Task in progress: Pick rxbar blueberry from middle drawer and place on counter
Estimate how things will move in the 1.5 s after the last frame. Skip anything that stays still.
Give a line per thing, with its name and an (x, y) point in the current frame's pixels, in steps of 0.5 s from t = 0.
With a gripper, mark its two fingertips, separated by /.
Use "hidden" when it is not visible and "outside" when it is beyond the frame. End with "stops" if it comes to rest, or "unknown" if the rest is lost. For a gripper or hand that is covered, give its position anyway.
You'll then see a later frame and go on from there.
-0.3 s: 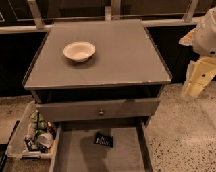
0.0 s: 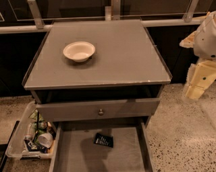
robot gripper with yellow fingers: (180, 44)/(188, 101) (179, 52)/(188, 110) (179, 58)/(187, 118) (179, 62)/(187, 123)

